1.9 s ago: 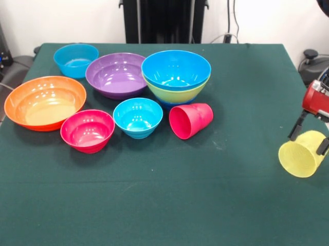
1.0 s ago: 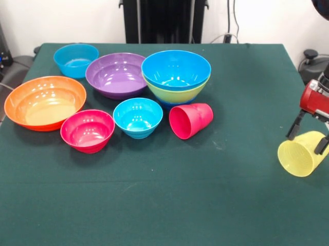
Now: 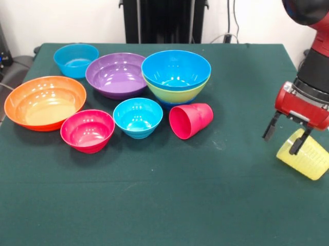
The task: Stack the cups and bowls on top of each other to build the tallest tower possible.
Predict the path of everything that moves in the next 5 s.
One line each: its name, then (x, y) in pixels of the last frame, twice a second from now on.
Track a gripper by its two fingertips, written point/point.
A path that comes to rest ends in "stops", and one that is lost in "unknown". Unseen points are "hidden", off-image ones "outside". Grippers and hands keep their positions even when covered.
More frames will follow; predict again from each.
yellow plastic cup: (304, 155) (306, 156) (311, 155) (311, 154) (307, 154) stops
gripper: (291, 153)/(271, 142) (285, 153)/(266, 142) (290, 154)/(270, 144) (290, 153)/(270, 144) (266, 149)/(247, 140) (274, 146)/(254, 138) (288, 140)/(267, 133) (298, 131)/(276, 126) (325, 126)/(301, 122) outside/(328, 116) outside

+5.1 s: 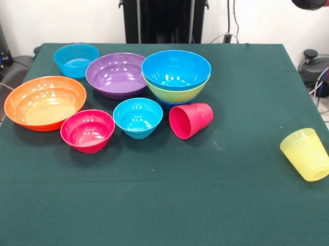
yellow plastic cup: (306, 154) (306, 154) (305, 155) (303, 156) (303, 160) (302, 165) (303, 165) (302, 170) (302, 173) (301, 175) (301, 177)
gripper: outside outside/(308, 134) (316, 140)/(295, 135) (313, 141)/(292, 135) (310, 148)/(289, 142) (307, 157)/(286, 152) (292, 158)/(292, 158) (298, 161)/(298, 161) (305, 164)/(290, 161) (302, 166)/(280, 162) (300, 166)/(279, 162)

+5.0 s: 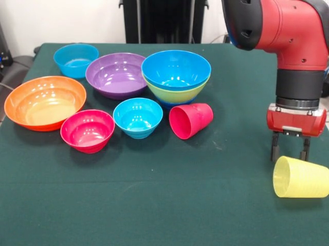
yellow plastic cup: (301, 177) (300, 174) (300, 173) (299, 174) (300, 175) (299, 173) (298, 168) stops
gripper: (300, 166)/(279, 162) (294, 164)/(274, 160) (284, 158)/(264, 153) (280, 157)/(260, 152) (283, 157)/(263, 153) (290, 155)/(270, 152) (294, 151)/(274, 148) (304, 145)/(283, 144) (317, 140)/(296, 140) (321, 135)/(299, 136) (308, 129)/(285, 131)

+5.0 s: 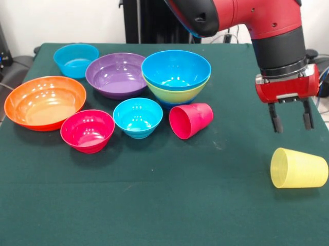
gripper: (308, 129)/(284, 131) (305, 129)/(282, 132) (300, 131)/(277, 133) (296, 133)/(275, 135) (298, 132)/(277, 134) (299, 134)/(277, 136) (300, 142)/(278, 144) (302, 150)/(278, 152) (303, 155)/(279, 157) (302, 160)/(279, 161) (305, 166)/(282, 167)

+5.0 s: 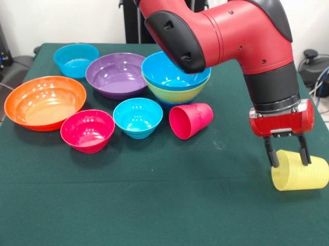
yellow plastic cup: (299, 171) (300, 173) (294, 159) (294, 159) (293, 156) (289, 153) (284, 154) (280, 154) (278, 153) (272, 145) (268, 136)
gripper: (304, 165)/(281, 166) (308, 166)/(285, 168) (307, 166)/(307, 166) (308, 166)/(308, 166) (310, 163)/(310, 163) (314, 158)/(314, 158) (306, 159)/(306, 159) (303, 160)/(303, 160) (301, 158)/(301, 158) (297, 150)/(297, 150) (294, 140)/(294, 140)

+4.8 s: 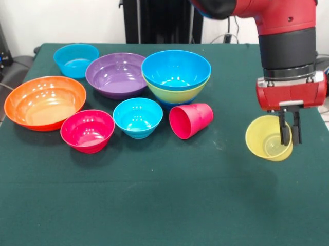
yellow plastic cup: (269, 138) (265, 132) (259, 122) (254, 114) (254, 108) (253, 102) (246, 93) (236, 89) (233, 88) (226, 71) (223, 42)
gripper: (295, 148)/(295, 148) (294, 138)/(294, 138) (288, 132)/(288, 132) (278, 120)/(278, 120) (279, 114)/(279, 114) (279, 108)/(279, 108) (277, 99)/(277, 99) (266, 93)/(266, 93) (260, 91)/(260, 91) (254, 86)/(254, 86) (250, 53)/(250, 53)

